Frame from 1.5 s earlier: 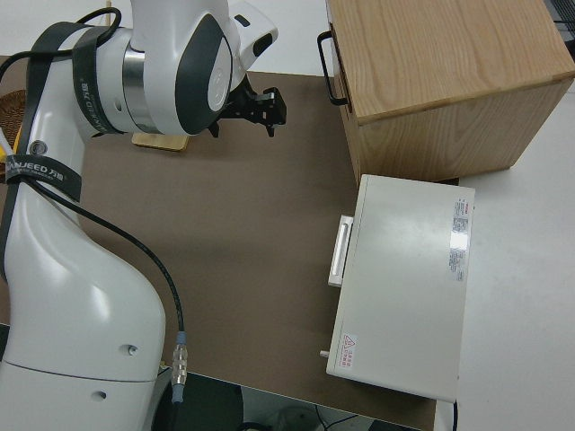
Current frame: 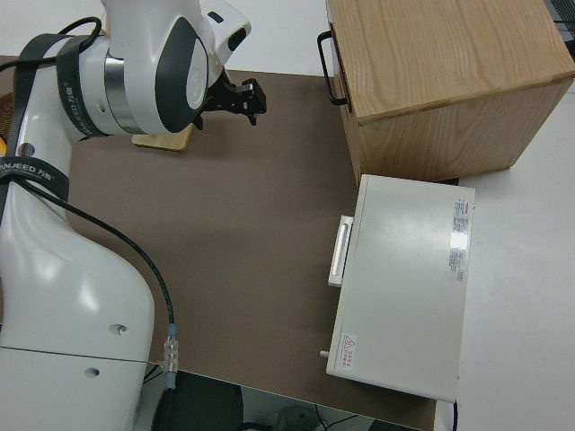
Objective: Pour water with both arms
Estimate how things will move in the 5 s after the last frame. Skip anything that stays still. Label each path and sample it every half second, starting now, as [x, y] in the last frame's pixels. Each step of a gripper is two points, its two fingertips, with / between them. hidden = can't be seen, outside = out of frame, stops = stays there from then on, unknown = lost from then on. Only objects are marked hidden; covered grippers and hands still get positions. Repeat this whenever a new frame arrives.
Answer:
robot's right gripper: [252, 122]/[203, 127] [225, 122]/[180, 128] [203, 106]/[161, 113] [195, 93]/[159, 109] [178, 77]/[150, 102] [176, 69]/[149, 96] [175, 62]/[150, 90] [171, 61]/[152, 84] [169, 67]/[155, 84] [167, 72]/[159, 81] [167, 75]/[161, 82]

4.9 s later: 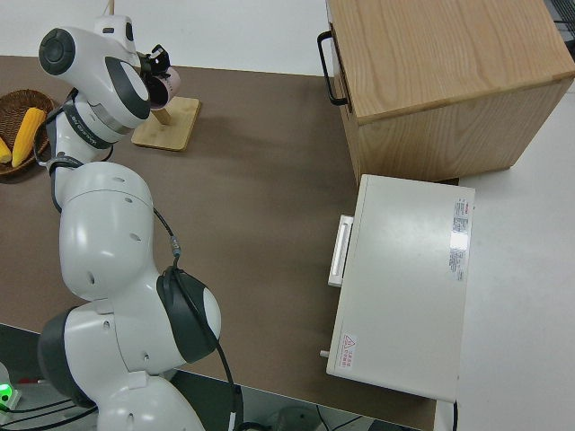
pink mug: [162, 88] [162, 89] [162, 90] [162, 91] [160, 89] [161, 91] [161, 92] [161, 92] [163, 92] [174, 87] [191, 82]
robot's right gripper: [167, 74]/[160, 82] [167, 77]/[164, 80] [168, 78]/[167, 80] [168, 78]/[167, 80] [166, 77]/[164, 78] [167, 78]/[165, 80] [168, 83]/[167, 84] [168, 82]/[166, 84] [172, 81]/[170, 82] [183, 77]/[181, 78] [204, 68]/[203, 70]

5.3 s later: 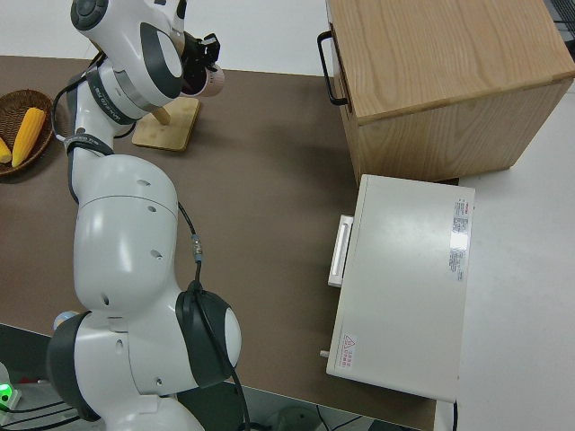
pink mug: [202, 79] [193, 113] [178, 144] [128, 152] [78, 160] [46, 171] [48, 188] [49, 200] [48, 202] stops
robot's right gripper: [221, 72]/[219, 73] [223, 114]/[221, 115] [187, 150]/[184, 150] [124, 161]/[121, 160] [75, 167]/[73, 166] [50, 188]/[48, 187] [57, 208]/[55, 207] [60, 216]/[54, 212] [68, 219]/[43, 203] [63, 213]/[36, 196] [88, 198]/[57, 191]

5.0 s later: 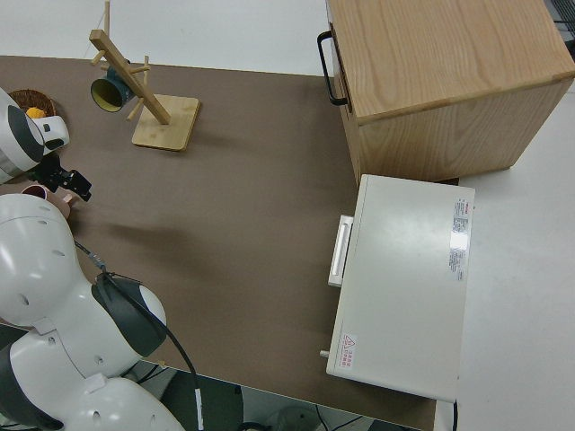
robot's left gripper: outside outside outside outside outside outside outside [7, 235]/outside [12, 236]/outside [12, 244]/outside [8, 245]/outside
robot's right gripper: [88, 198]/[57, 191] [135, 158]/[102, 165] [207, 109]/[170, 126] [237, 110]/[194, 121] [259, 127]/[210, 132] [260, 141]/[209, 145] [253, 140]/[203, 146] stops

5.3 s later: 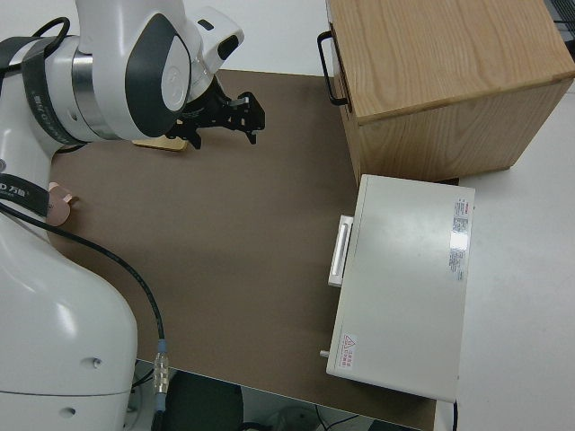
robot's left gripper: [11, 242]/outside [7, 239]/outside [7, 237]/outside [4, 234]/outside [3, 237]/outside [3, 237]/outside [4, 238]/outside [5, 237]/outside [8, 234]/outside [8, 237]/outside outside

